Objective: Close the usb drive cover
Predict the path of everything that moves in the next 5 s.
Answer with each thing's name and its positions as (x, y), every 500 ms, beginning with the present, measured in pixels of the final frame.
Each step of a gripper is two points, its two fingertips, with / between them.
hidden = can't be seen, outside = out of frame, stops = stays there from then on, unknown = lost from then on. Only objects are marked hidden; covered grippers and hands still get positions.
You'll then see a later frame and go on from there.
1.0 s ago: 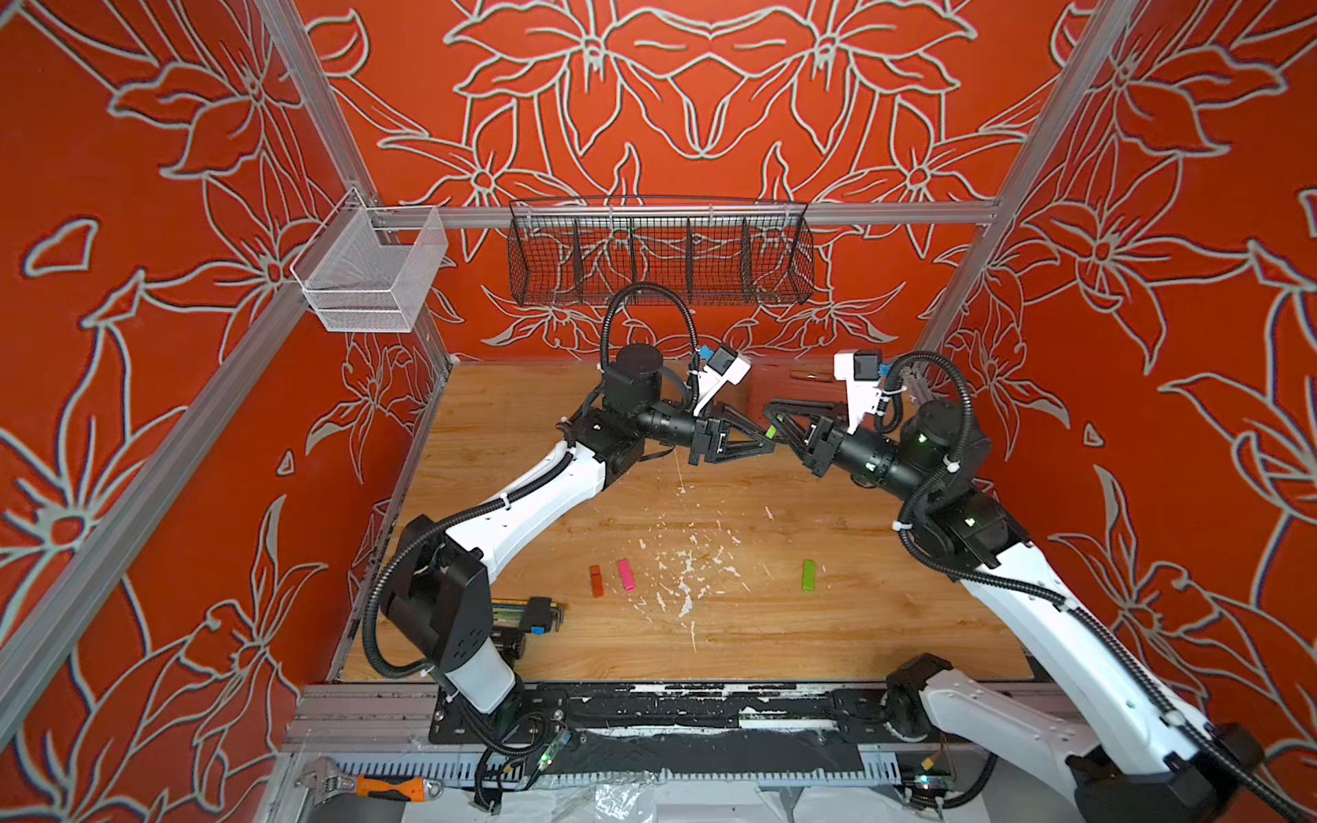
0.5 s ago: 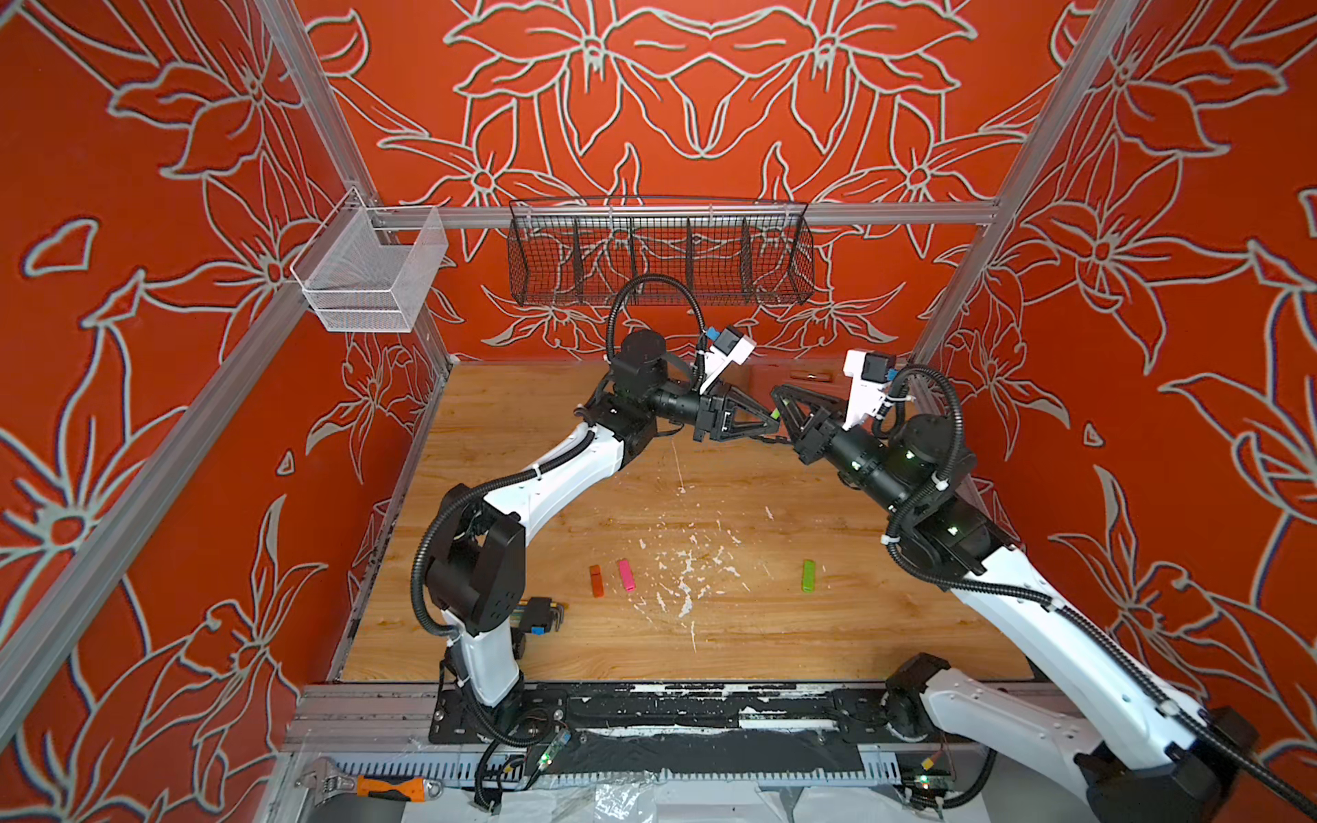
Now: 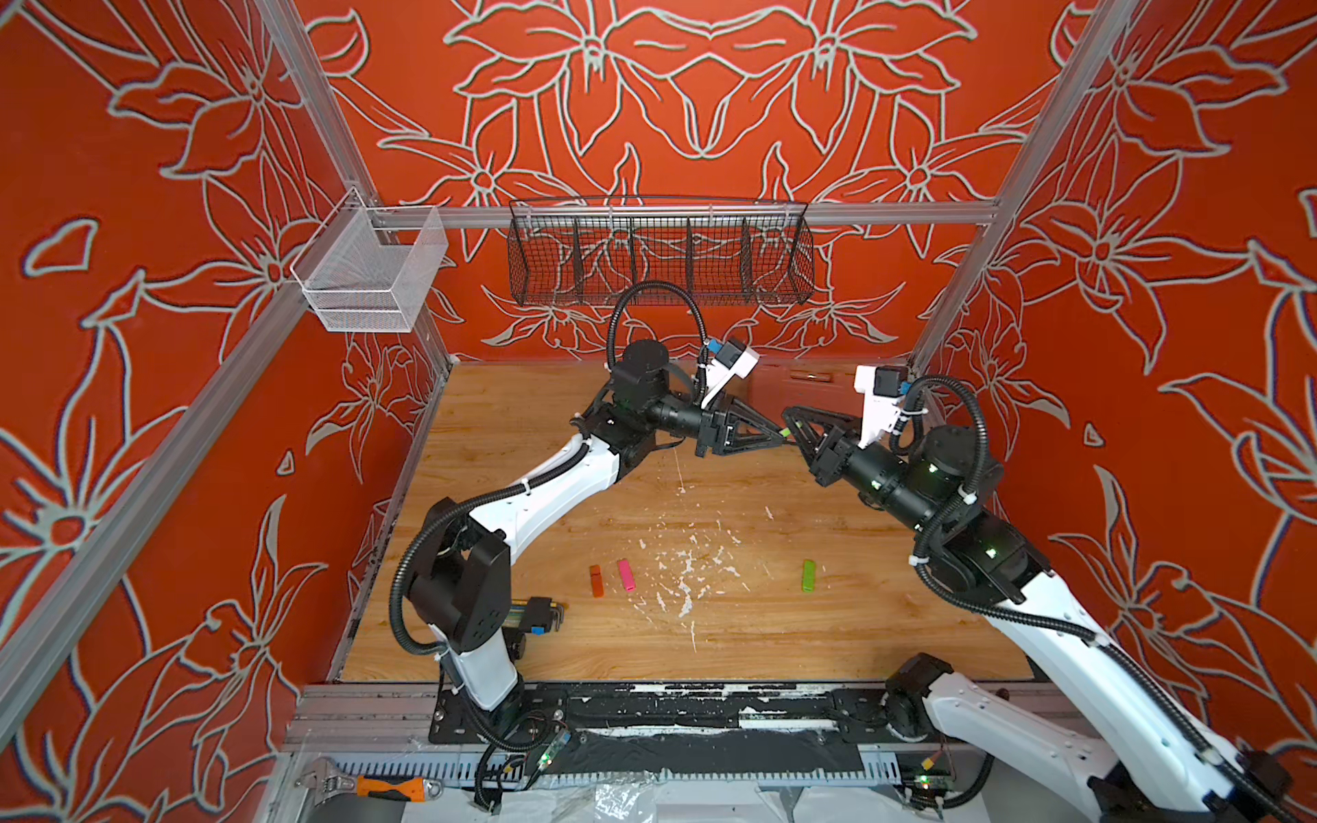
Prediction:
green usb drive: (786, 432) (791, 439) (795, 442) (795, 443) (792, 443) (796, 435) hidden hidden hidden hidden (679, 578)
left gripper: (784, 442)/(780, 432) (789, 452)/(785, 441) (792, 457)/(788, 446) (792, 457)/(788, 446) (791, 457)/(786, 445) (796, 447)/(790, 436) (774, 474)/(768, 463) (731, 529)/(723, 519) (687, 584)/(679, 574) (687, 584)/(679, 572) (629, 519)/(605, 512)
right gripper: (788, 422)/(784, 409) (804, 435)/(812, 424) (807, 446)/(819, 435) (797, 445)/(802, 434) (793, 438)/(795, 428) (798, 429)/(800, 417) (804, 439)/(807, 428) (808, 464)/(811, 456) (811, 490)/(815, 484) (819, 496)/(821, 488) (836, 525)/(842, 508)

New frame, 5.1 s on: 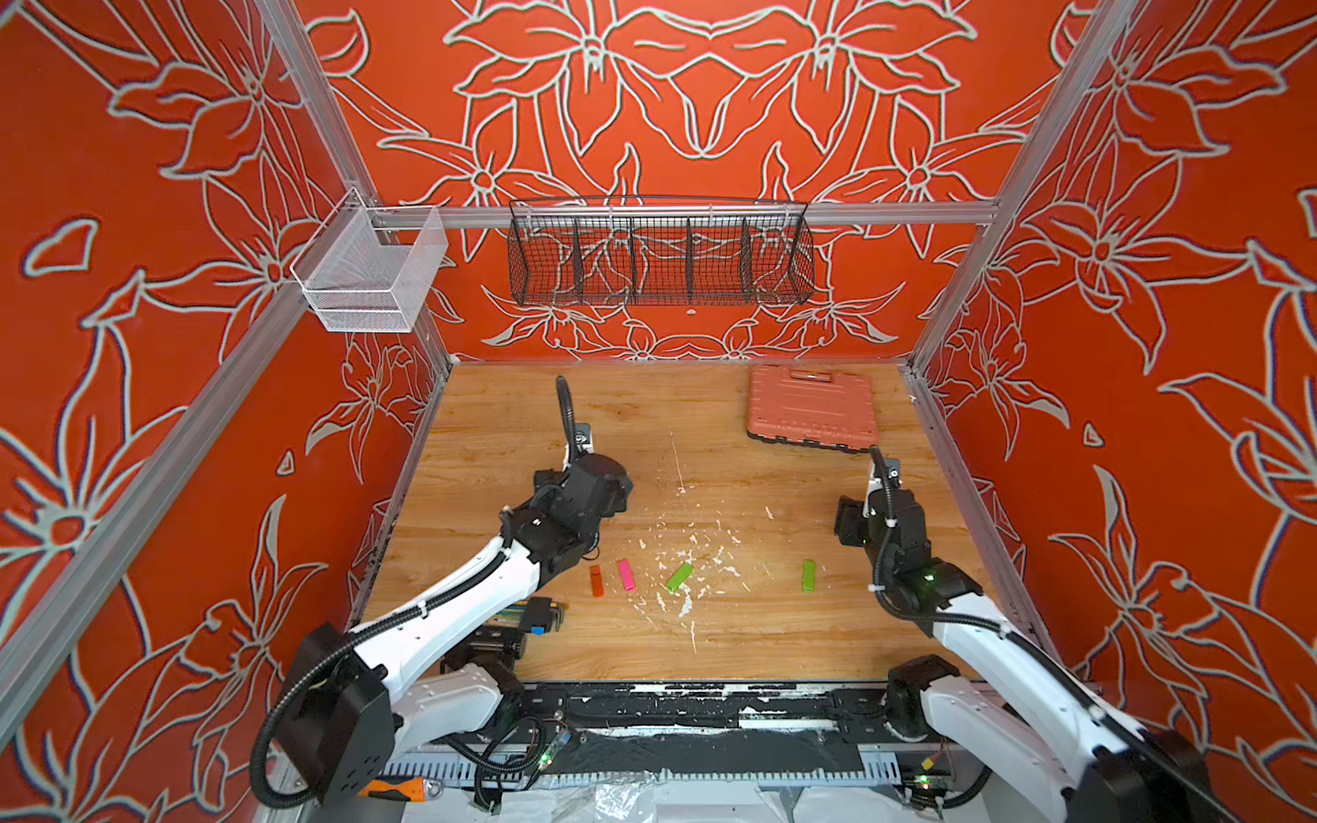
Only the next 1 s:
left gripper: (617, 506)/(591, 500) (543, 525)/(517, 525) (556, 508)/(531, 508)

